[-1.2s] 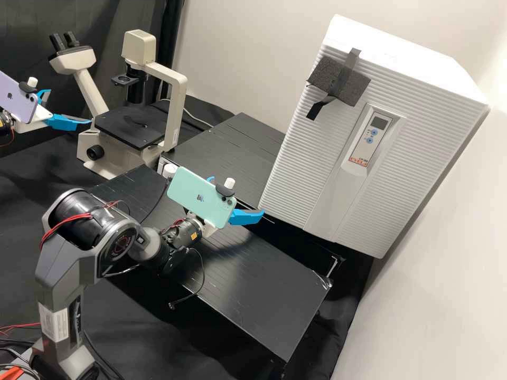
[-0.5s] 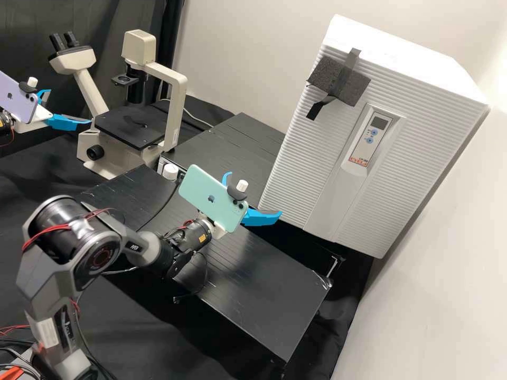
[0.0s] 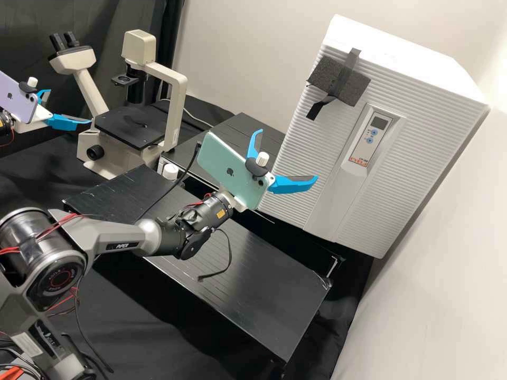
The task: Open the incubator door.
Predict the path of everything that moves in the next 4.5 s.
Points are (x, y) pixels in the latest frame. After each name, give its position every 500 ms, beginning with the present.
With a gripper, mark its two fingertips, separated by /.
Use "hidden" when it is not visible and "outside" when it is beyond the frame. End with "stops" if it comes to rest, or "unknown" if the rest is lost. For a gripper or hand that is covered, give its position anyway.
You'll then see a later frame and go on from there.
white ribbed incubator door: (366, 150) (366, 150) (366, 150) (366, 150) (366, 150) (366, 150) (366, 151) (366, 153) (366, 159) (370, 169)
robot's right gripper: (313, 182)/(256, 134) (319, 158)/(262, 114) (316, 155)/(284, 128) (316, 157)/(284, 130) (318, 158)/(286, 131) (317, 160)/(286, 133) (317, 162)/(286, 135) (319, 166)/(287, 140) (315, 182)/(282, 152) (301, 225)/(250, 162)

